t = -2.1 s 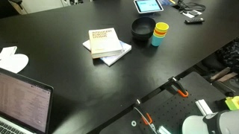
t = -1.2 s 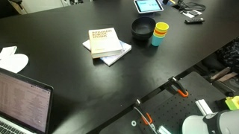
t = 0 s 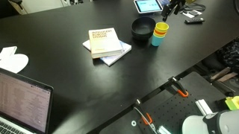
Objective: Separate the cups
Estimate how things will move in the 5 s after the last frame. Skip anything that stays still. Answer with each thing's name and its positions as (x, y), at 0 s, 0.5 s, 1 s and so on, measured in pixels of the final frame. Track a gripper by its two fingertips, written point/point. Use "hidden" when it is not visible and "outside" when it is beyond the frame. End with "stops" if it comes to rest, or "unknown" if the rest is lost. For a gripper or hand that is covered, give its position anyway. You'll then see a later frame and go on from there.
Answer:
gripper: (175, 14)/(164, 21) (174, 19)/(164, 25) (169, 23)/(159, 27) (166, 26)/(161, 28) (165, 27)/(164, 27) (166, 24)/(165, 24) (167, 22)/(165, 23) (169, 21)/(161, 24) (170, 21)/(159, 25) (166, 25)/(162, 26) (165, 25)/(164, 26)

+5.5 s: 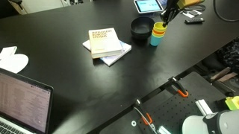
yellow cup: (160, 29) (160, 28) (159, 27) (166, 19) (173, 11) (174, 18) (168, 26) (166, 31) (164, 32) stops
gripper: (165, 26)/(164, 26) (166, 28)/(165, 28) (166, 24)/(165, 24) (168, 17)/(167, 17) (180, 5)/(179, 5) (181, 14)/(180, 14) (173, 23)/(172, 23) (173, 23)/(169, 24) (179, 17)/(168, 19) (177, 19)/(165, 21) (174, 25)/(162, 27)

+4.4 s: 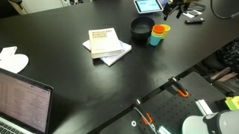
gripper: (177, 18)/(165, 20) (175, 24)/(163, 26) (171, 26)/(160, 28) (170, 26)/(159, 29) (167, 29)/(160, 31) (164, 30)/(163, 31) (165, 31)/(164, 31) (167, 30)/(166, 30) (167, 28)/(166, 29) (170, 28)/(164, 29) (172, 27)/(161, 30)

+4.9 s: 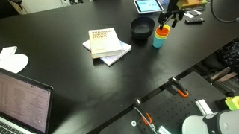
orange cup: (161, 34) (161, 34) (161, 34) (161, 33) (161, 34) (160, 34) (161, 29) (167, 21) (178, 19) (177, 26) (173, 33)
gripper: (172, 27)/(161, 30) (169, 30)/(162, 31) (166, 31)/(165, 31) (166, 30)/(166, 30) (167, 33)/(166, 33) (167, 32)/(166, 32) (167, 27)/(166, 27) (174, 16)/(173, 16) (186, 15)/(185, 15) (184, 25)/(183, 25) (178, 31)/(177, 32)

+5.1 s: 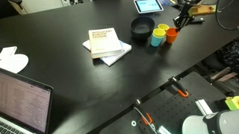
gripper: (178, 31)/(176, 32) (183, 26)/(175, 28) (178, 20)/(166, 22) (172, 26)/(160, 29) (169, 29)/(158, 32) (168, 30)/(157, 33) (166, 32)/(158, 35) (162, 34)/(161, 34) (164, 33)/(163, 34) (165, 33)/(164, 34) (161, 35)/(160, 35)

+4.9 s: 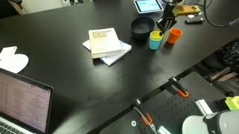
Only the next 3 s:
yellow cup: (156, 38) (156, 31) (160, 26) (169, 24) (173, 32) (169, 40) (167, 44)
gripper: (161, 35)/(161, 35) (162, 28)/(161, 28) (165, 22)/(164, 22) (175, 18)/(174, 19) (179, 28)/(178, 28) (175, 36)/(174, 36) (174, 39)/(172, 39)

